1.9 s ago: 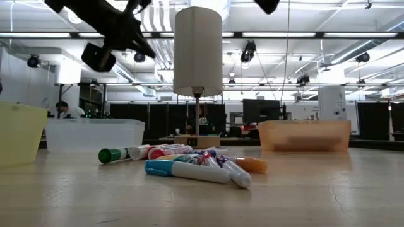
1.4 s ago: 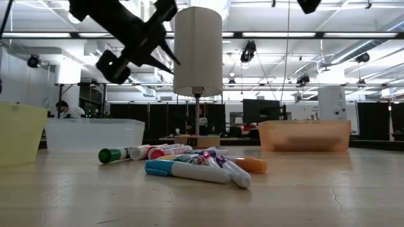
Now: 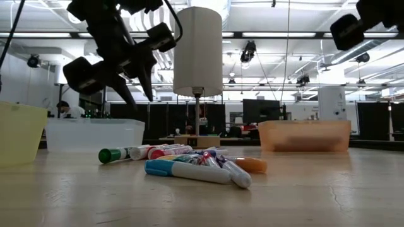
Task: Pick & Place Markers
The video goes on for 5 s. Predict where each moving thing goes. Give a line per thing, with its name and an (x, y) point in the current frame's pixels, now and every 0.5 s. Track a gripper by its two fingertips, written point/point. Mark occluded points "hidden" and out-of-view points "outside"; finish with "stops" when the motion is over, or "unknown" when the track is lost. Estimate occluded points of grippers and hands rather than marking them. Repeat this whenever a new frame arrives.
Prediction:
green-capped dry-erase marker: (123, 154) (123, 154) (123, 154) (121, 154) (120, 154) (117, 153) (112, 152) (110, 124) (99, 83) (96, 99) (87, 108)
robot's left gripper: (136, 104)/(150, 97) (134, 121)/(147, 114) (132, 142)/(146, 137) (125, 138)/(139, 133) (126, 143)/(139, 139) (121, 157)/(134, 155) (125, 156)/(130, 155) (129, 122)/(132, 121) (110, 78)/(110, 77) (104, 100)/(103, 100) (94, 110)/(94, 111)
robot's right gripper: outside outside outside outside (364, 3)/(364, 3) stops

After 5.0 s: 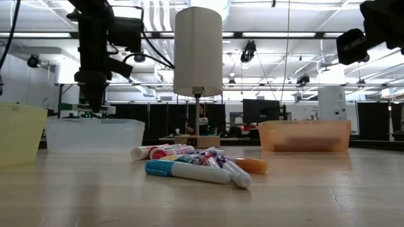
green-capped dry-erase marker: (87, 108) (90, 141) (93, 146) stops
orange marker with white end: (151, 151) (151, 151) (151, 151) (151, 151) (151, 151) (151, 151) (151, 151) (150, 151) (145, 151) (141, 151) (140, 151)
robot's left gripper: (94, 110)/(94, 111) (93, 110)/(93, 112) (95, 99)/(98, 99) (108, 76)/(114, 71) (133, 52)/(139, 40) (152, 84)/(161, 74) (148, 129)/(159, 126) (148, 145)/(160, 143) (139, 145)/(150, 145) (131, 152)/(142, 152) (132, 152)/(142, 152)

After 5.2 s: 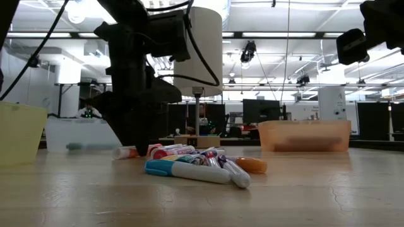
orange marker with white end: (140, 151) (132, 130) (125, 108) (117, 86) (100, 107) (94, 122) (94, 135) (94, 146) stops
robot's left gripper: (132, 152)/(143, 152) (133, 153)/(143, 153) (134, 146)/(137, 146) (113, 88)/(115, 87) (94, 108)/(95, 108) (80, 120)/(80, 121) (80, 119)/(81, 121) (75, 117)/(77, 119) (96, 91)/(101, 91) (137, 65)/(143, 57) (167, 79)/(175, 69)

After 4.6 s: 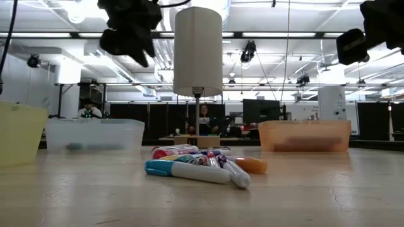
red-capped dry-erase marker: (170, 151) (170, 151) (170, 151) (170, 151) (167, 151) (157, 142) (146, 133) (131, 116) (104, 93) (91, 108) (85, 147)
robot's left gripper: (144, 62)/(151, 53) (167, 87)/(175, 78) (168, 117)/(177, 111) (175, 138)/(184, 135) (167, 142)/(177, 140) (160, 145)/(169, 144) (149, 153)/(153, 152) (147, 112)/(149, 111) (115, 86)/(117, 86) (93, 113)/(94, 114) (97, 115)/(100, 117)

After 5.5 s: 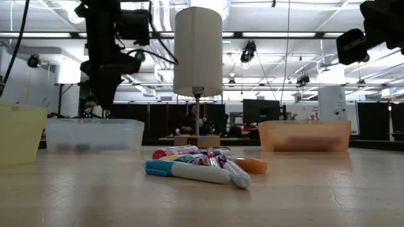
black-capped dry-erase marker: (176, 151) (176, 151) (176, 151) (176, 151) (176, 151) (176, 151) (176, 151) (175, 151) (167, 152) (155, 152) (149, 133)
robot's left gripper: (102, 107)/(107, 108) (134, 78)/(140, 73) (166, 41)/(173, 31) (193, 39)/(203, 26) (193, 80)/(204, 68) (187, 129)/(198, 124) (181, 131)/(191, 129) (171, 143)/(181, 142) (162, 144)/(172, 143) (142, 161)/(150, 162) (135, 141)/(137, 141)

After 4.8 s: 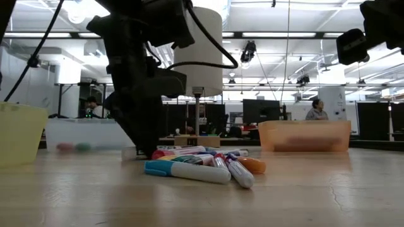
black-capped dry-erase marker: (153, 152) (141, 106) (120, 82) (95, 104) (97, 113) (106, 119) (102, 146) stops
robot's left gripper: (144, 155)/(147, 155) (134, 100)/(136, 99) (110, 80)/(111, 81) (76, 108)/(76, 110) (87, 113)/(86, 114) (96, 113)/(96, 114) (97, 111)/(97, 113) (113, 89)/(119, 86) (139, 63)/(146, 52) (170, 49)/(178, 32) (175, 113)/(187, 102)

